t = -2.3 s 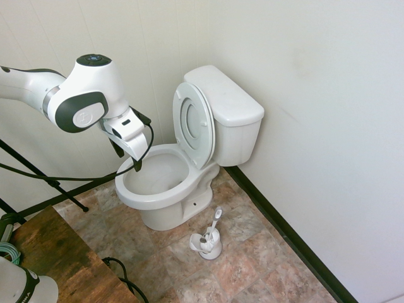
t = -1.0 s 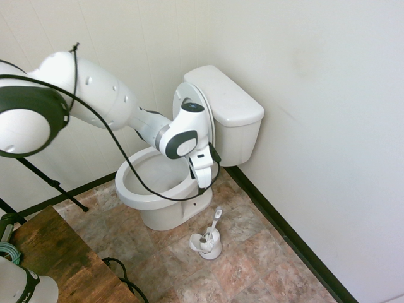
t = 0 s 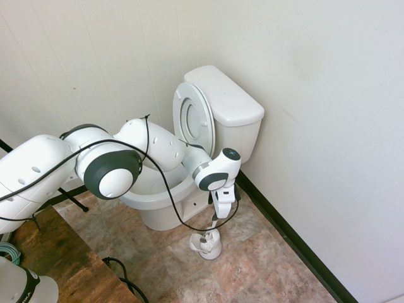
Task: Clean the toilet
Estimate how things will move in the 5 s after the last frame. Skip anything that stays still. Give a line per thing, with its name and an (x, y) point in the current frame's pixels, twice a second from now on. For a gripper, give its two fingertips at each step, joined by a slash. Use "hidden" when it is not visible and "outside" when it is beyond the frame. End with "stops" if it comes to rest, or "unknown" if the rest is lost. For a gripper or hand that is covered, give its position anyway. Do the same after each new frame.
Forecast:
white toilet brush: (210, 231) (210, 231) (210, 231) (210, 230) (209, 226) (207, 224) (203, 218) (182, 184) (159, 159) (141, 150) (159, 147)
robot gripper: (210, 204)/(215, 220) (212, 206)/(216, 219) (214, 209)/(217, 218) (214, 210)/(216, 216) (212, 208)/(214, 211) (209, 206)/(211, 208) (202, 199)/(204, 202) (173, 164)/(176, 167) (146, 140)/(149, 142) (131, 130)/(133, 133) (151, 128)/(153, 130)

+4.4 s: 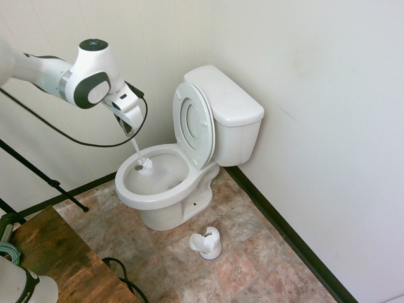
white toilet brush: (138, 150) (155, 148) (164, 152) (168, 158) (164, 165) (161, 172) (163, 172) (167, 168) (171, 163) stops
robot gripper: (127, 131)/(129, 133) (147, 128)/(149, 131) (157, 131)/(160, 134) (163, 137)/(165, 140) (158, 147)/(161, 150) (154, 158)/(156, 160) (156, 156)/(159, 159) (162, 150)/(165, 152) (168, 143)/(170, 145) (164, 139)/(166, 141) (164, 141)/(167, 143)

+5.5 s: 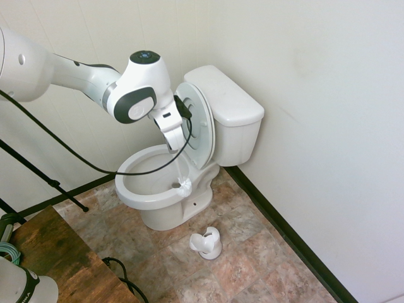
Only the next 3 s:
white toilet brush: (179, 170) (189, 190) (199, 210) (200, 217) (201, 223) (203, 229) (208, 232)
robot gripper: (172, 150)/(174, 153) (184, 171)/(186, 174) (196, 191)/(198, 195) (198, 199)/(200, 203) (200, 207)/(202, 211) (204, 213)/(206, 217) (212, 214)/(214, 219)

